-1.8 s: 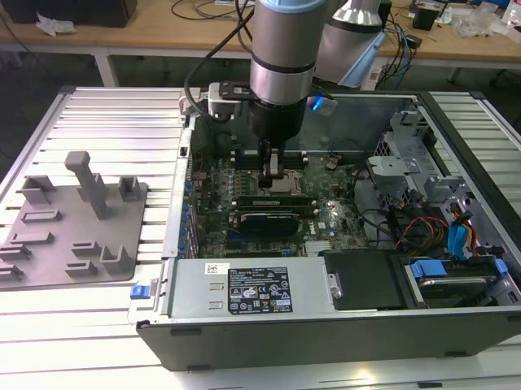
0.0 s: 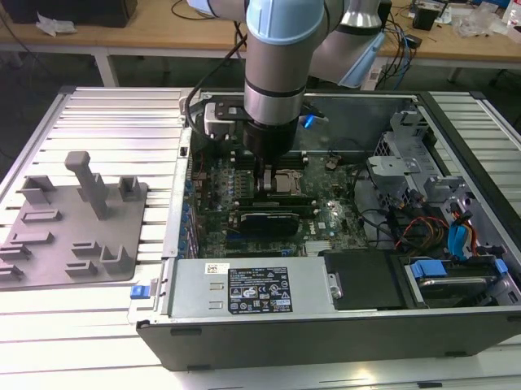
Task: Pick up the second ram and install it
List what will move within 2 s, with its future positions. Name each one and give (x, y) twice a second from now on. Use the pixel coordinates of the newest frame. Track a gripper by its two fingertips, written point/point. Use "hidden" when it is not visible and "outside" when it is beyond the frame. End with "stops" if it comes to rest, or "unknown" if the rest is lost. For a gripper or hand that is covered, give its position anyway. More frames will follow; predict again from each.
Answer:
gripper: (258, 205)/(258, 205) (258, 199)/(258, 199) (259, 187)/(259, 187) (274, 186)/(274, 186) (284, 186)/(284, 186)

